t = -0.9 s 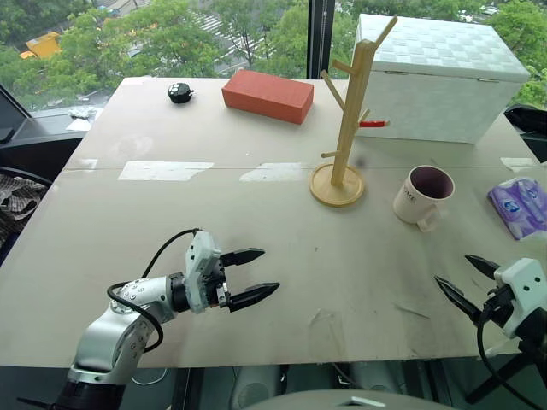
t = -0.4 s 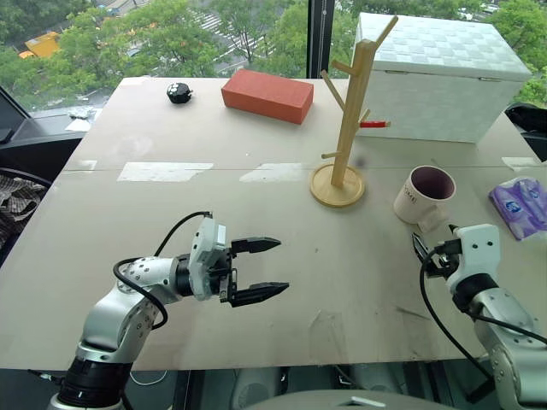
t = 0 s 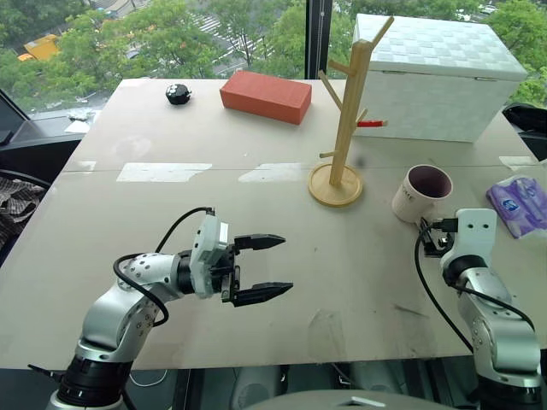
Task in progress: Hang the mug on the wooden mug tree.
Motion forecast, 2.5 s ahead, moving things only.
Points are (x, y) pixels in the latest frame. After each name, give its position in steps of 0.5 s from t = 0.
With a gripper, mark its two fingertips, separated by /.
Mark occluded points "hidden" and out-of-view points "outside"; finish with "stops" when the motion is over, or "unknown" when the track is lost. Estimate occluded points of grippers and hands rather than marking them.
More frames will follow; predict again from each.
pale pink mug: (422, 196) (422, 197) (408, 194) (401, 157) (378, 145) (356, 150)
left gripper: (285, 240)/(293, 284) (287, 236)/(296, 281) (287, 229)/(297, 272) (258, 225)/(275, 265) (240, 222)/(262, 261) (235, 220)/(258, 259)
right gripper: (422, 218)/(443, 216) (436, 211)/(445, 209) (431, 196)/(438, 195) (422, 146)/(425, 140) (396, 127)/(397, 119) (368, 132)/(369, 126)

